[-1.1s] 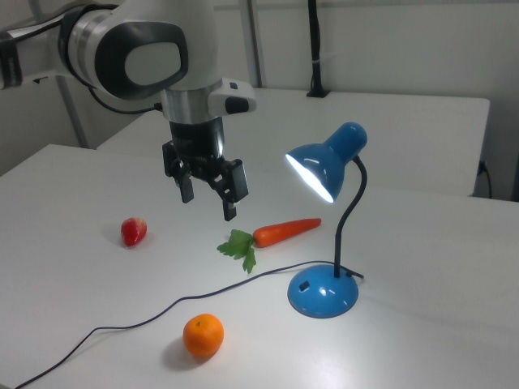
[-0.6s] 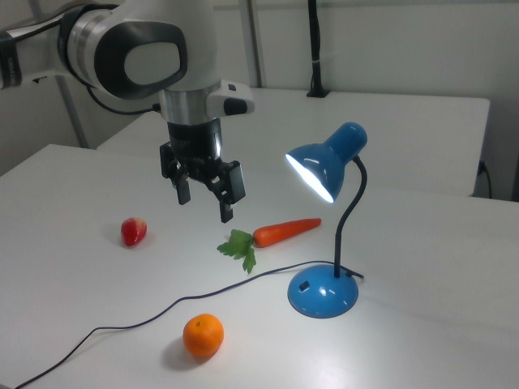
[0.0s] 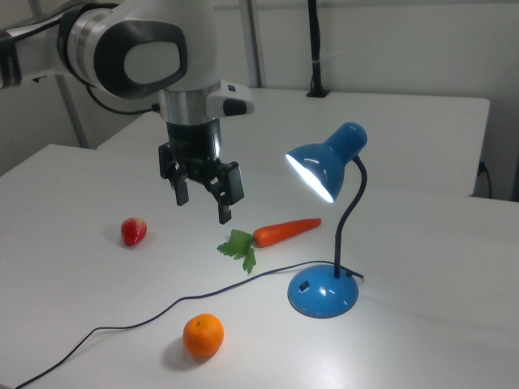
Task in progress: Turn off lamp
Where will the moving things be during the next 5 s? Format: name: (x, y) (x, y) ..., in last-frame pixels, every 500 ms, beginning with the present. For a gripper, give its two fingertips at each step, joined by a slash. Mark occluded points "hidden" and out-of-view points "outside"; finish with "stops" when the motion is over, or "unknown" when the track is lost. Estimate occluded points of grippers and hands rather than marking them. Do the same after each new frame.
gripper: (225, 221)/(186, 205) (223, 222)/(185, 206) (220, 224)/(188, 210) (207, 222)/(203, 221) (210, 229)/(209, 229) (224, 240)/(224, 240) (239, 252)/(239, 252) (244, 257)/(244, 257) (256, 256)/(256, 255) (260, 256)/(260, 256) (272, 267)/(272, 267)

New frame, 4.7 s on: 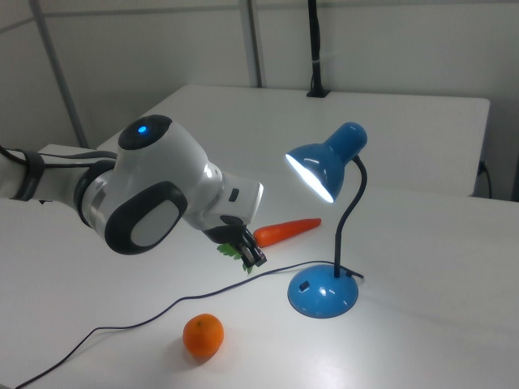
gripper: (263, 261)/(262, 261) (278, 269)/(278, 269) (289, 276)/(289, 276) (299, 278)/(298, 278) (303, 281)/(303, 280) (304, 283)/(304, 282) (303, 285)/(303, 284) (303, 285)/(302, 285) (302, 286)/(302, 286) (291, 281)/(291, 281) (246, 271)/(246, 271)

